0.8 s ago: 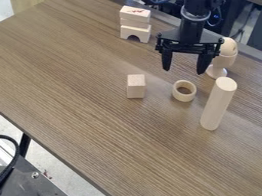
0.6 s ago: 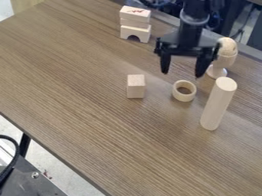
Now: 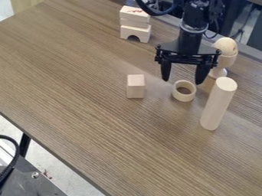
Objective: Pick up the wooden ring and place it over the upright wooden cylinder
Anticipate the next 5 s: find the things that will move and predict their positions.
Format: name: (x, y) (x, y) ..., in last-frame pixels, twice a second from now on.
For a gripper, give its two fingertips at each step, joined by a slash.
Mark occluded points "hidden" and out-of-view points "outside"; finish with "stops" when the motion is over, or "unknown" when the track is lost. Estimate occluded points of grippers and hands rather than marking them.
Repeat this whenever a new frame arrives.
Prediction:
wooden ring: (184, 91) (187, 89) (203, 77) (219, 66) (235, 54) (247, 47) (251, 47) (243, 50) (238, 56) (238, 57) (233, 67)
black robot gripper: (165, 81)/(198, 84) (172, 84)/(204, 87) (187, 74)/(220, 78) (203, 65)/(235, 68) (218, 56)/(251, 59) (229, 49)/(258, 53) (231, 50)/(260, 54) (222, 52)/(260, 57) (217, 59)/(257, 63) (217, 60)/(257, 64) (212, 68)/(251, 74)

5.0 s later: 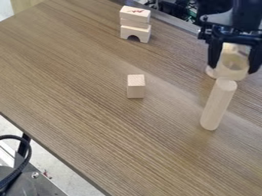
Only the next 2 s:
wooden ring: (233, 67) (230, 72) (227, 77) (218, 99) (210, 120)
black robot gripper: (212, 68)/(251, 74) (210, 73)/(248, 79) (208, 78)/(244, 85) (207, 79)/(245, 87) (206, 81)/(246, 88)

